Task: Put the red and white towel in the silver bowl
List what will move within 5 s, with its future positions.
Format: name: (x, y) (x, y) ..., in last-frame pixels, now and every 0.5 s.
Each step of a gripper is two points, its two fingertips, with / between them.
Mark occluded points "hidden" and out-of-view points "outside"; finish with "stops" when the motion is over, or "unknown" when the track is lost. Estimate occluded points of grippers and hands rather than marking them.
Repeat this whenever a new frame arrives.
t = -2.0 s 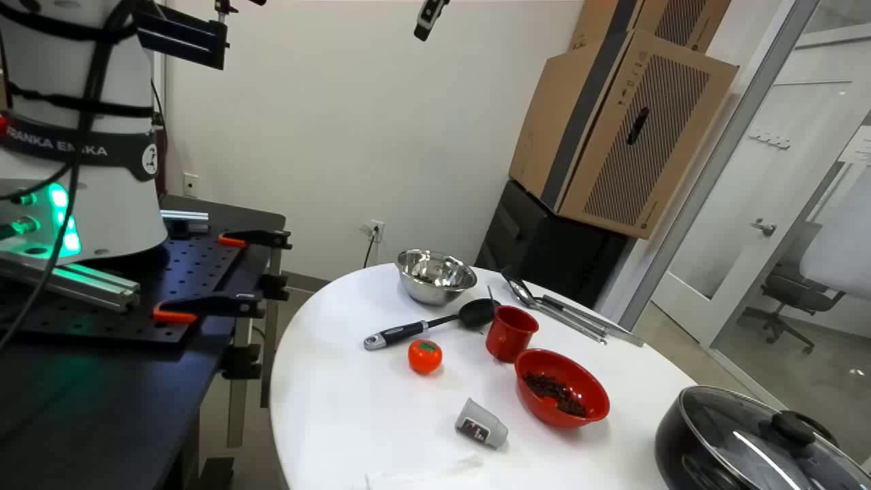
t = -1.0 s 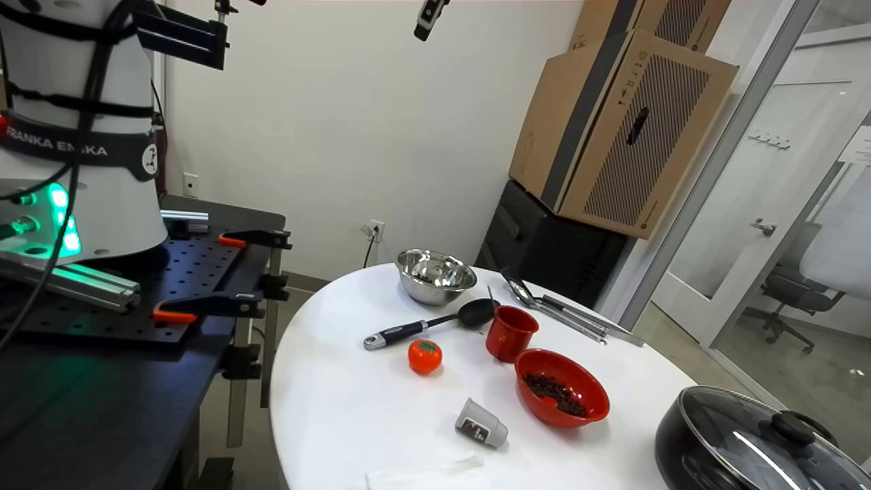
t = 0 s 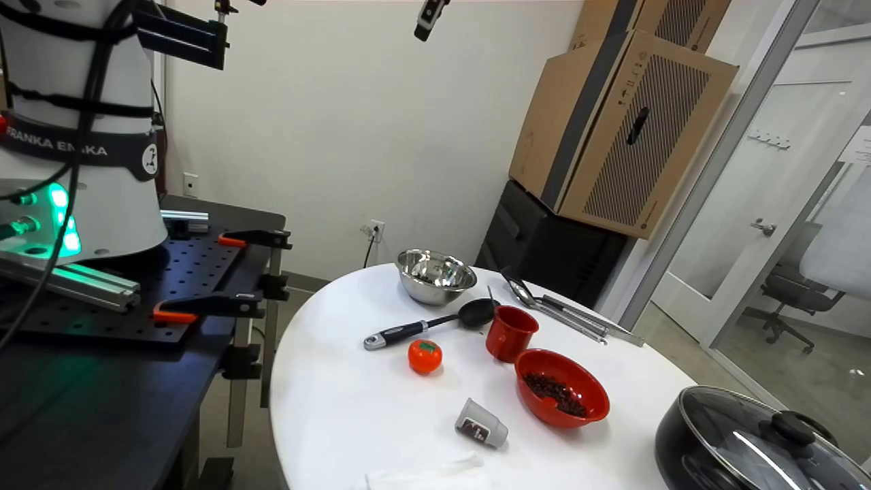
gripper: (426, 27)/(422, 41) (452, 47)/(450, 56) (477, 78)/(480, 86) (486, 123)/(503, 139) (482, 183)/(510, 197) (481, 188)/(509, 200) (466, 226)/(507, 232) (445, 315)/(498, 319) (455, 345)/(506, 348) (465, 361)/(512, 355) (469, 445)/(511, 418)

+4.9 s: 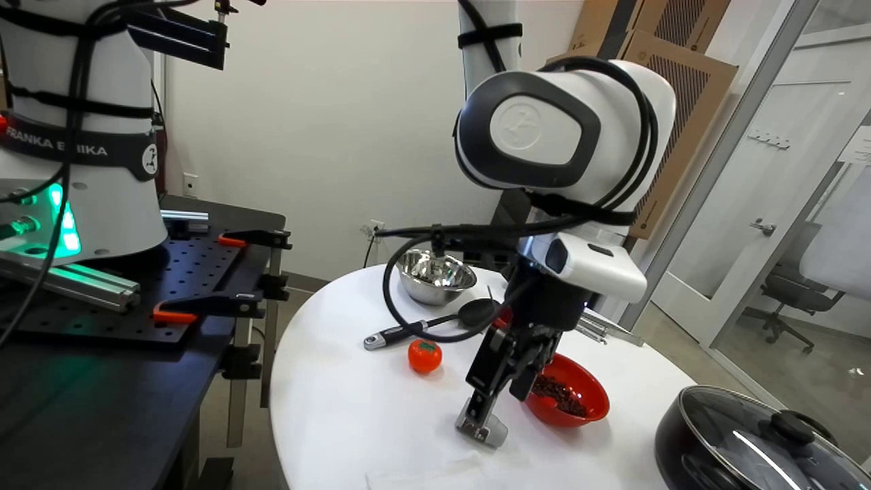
red and white towel: (431, 480) (431, 480) (431, 480) (431, 480) (431, 480) (425, 483) hidden hidden (456, 483) (549, 422) (569, 350)
gripper: (477, 420)/(516, 396) outside/(512, 473) outside/(515, 487) outside/(508, 478) outside/(496, 485) outside outside outside outside (584, 430)/(591, 422) (593, 323)/(598, 317)

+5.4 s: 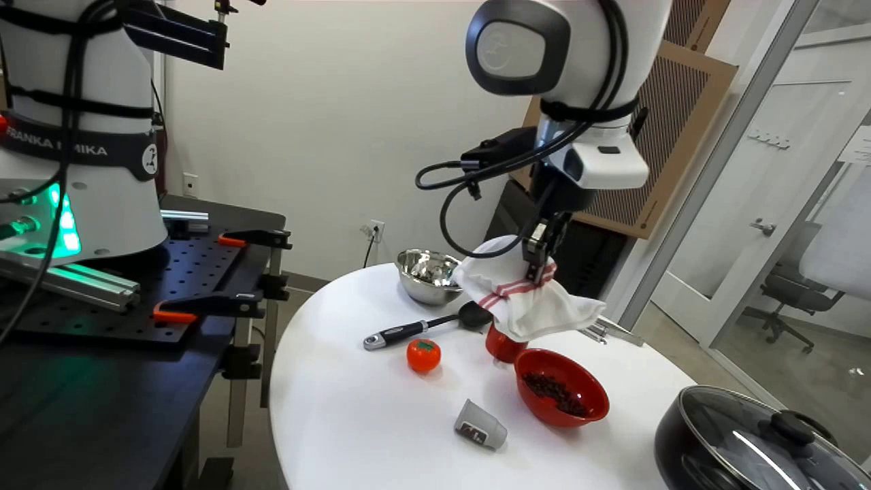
red and white towel: (525, 291) (491, 272) (456, 252) (433, 240) (430, 233) (430, 230) (437, 243) (437, 253) (433, 258) stops
gripper: (533, 283)/(537, 277) (466, 253)/(469, 248) (442, 228)/(444, 223) (440, 229)/(442, 224) (435, 228)/(437, 223) (439, 218)/(440, 213) (448, 233)/(448, 228) (445, 246)/(445, 242) (442, 250)/(443, 245) (444, 258)/(447, 241) (450, 262)/(454, 235)

